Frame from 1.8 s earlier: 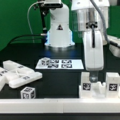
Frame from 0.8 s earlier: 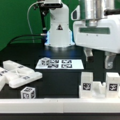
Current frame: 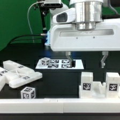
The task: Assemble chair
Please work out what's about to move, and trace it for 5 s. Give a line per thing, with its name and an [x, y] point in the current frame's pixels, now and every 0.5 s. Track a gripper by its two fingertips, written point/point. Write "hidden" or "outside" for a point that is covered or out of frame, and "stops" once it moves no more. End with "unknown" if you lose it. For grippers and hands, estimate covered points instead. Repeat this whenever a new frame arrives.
white chair seat with legs: [99, 89] [99, 89] [99, 89] [99, 88] [99, 88] [99, 88] [95, 86] [85, 79] [86, 65] [89, 64] [90, 67]
gripper: [75, 67]/[99, 67] [73, 68]/[96, 68] [70, 74]/[93, 74] [76, 91]/[99, 92] [78, 94]/[100, 94] [77, 94]/[90, 95] [79, 94]/[81, 94] [65, 82]/[66, 82] [68, 66]/[69, 66] [71, 65]/[72, 65] [73, 65]/[74, 65]

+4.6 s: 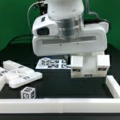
white chair seat with legs: [90, 65] [91, 68] [91, 71] [91, 72] [93, 73] [97, 80] [93, 79] [92, 78] stops
gripper: [71, 64]/[72, 64] [74, 66]/[75, 66] [72, 67]/[73, 67] [71, 69]/[72, 69] [74, 69]/[75, 69] [79, 75]/[80, 75] [76, 78]/[82, 78] [66, 77]/[86, 77] [51, 67]/[74, 66] [46, 68]/[68, 67] [32, 65]/[53, 67]

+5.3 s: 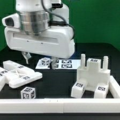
gripper: [31, 64]/[49, 68] [27, 62]/[38, 68] [25, 62]/[25, 70] [33, 64]/[25, 72] [30, 60]/[16, 67] [30, 62]/[17, 69] [24, 61]/[11, 68] [23, 59]/[10, 67] [22, 62]/[9, 70] [22, 67]/[9, 74] [19, 68]/[12, 72]

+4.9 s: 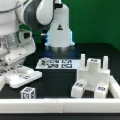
white chair backrest: [16, 73] [21, 74] [26, 75] [28, 76] [28, 76] [28, 76] [29, 75] [31, 73] [35, 67] [42, 52] [46, 54]
gripper: [20, 68]/[12, 73] [18, 69]/[12, 72] [28, 57]/[24, 60] [27, 58]/[24, 61] [34, 61]/[23, 68] [34, 64]/[23, 72] [33, 67]/[25, 73] [31, 68]/[25, 71] [32, 60]/[28, 63] [34, 50]/[32, 53] [32, 53]/[33, 57]

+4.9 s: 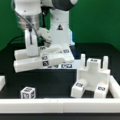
white chair backrest: [44, 57] [53, 42] [65, 33] [73, 32] [79, 34] [88, 36] [96, 39] [93, 45] [93, 47] [94, 49] [93, 50]
gripper: [33, 54]/[33, 57] [39, 36]/[44, 39] [43, 36]/[50, 38] [55, 33]/[64, 34] [69, 35]/[79, 36] [70, 34]/[80, 36] [77, 40]/[87, 41] [76, 46]/[86, 47] [78, 48]/[87, 49] [79, 49]/[88, 51] [78, 50]/[87, 51]

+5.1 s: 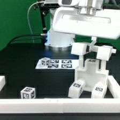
white chair seat with legs: [89, 79] [83, 79] [78, 79] [79, 80] [81, 81] [78, 81] [77, 82] [82, 82] stops
white chair backrest: [93, 50] [86, 52] [82, 56] [83, 57] [86, 58] [83, 59] [80, 61] [83, 67] stops
gripper: [78, 50]/[87, 51] [70, 52]/[79, 53] [66, 56]/[74, 57] [66, 58]/[75, 59] [69, 59]/[77, 60] [65, 60]/[75, 61] [62, 60]/[71, 62] [56, 59]/[76, 63] [59, 57]/[80, 60] [51, 45]/[72, 46] [47, 45]/[68, 47]

